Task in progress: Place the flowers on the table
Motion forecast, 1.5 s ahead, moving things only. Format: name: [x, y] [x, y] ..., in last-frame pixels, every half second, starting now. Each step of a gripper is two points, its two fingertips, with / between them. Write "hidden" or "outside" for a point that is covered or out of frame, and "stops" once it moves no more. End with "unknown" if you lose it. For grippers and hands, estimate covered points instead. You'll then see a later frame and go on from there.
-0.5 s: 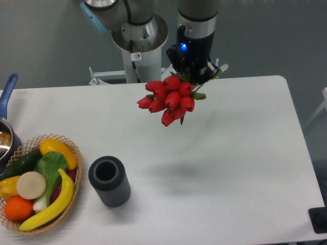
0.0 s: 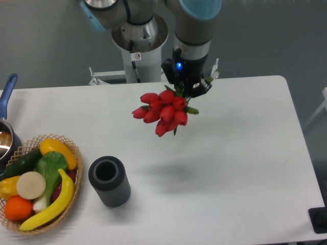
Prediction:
red tulip bouquet: [169, 108] [161, 128] [156, 141] [154, 149]
gripper: [185, 100]/[180, 97] [171, 124]/[167, 121] [171, 133]/[159, 124] [176, 139]/[154, 123]

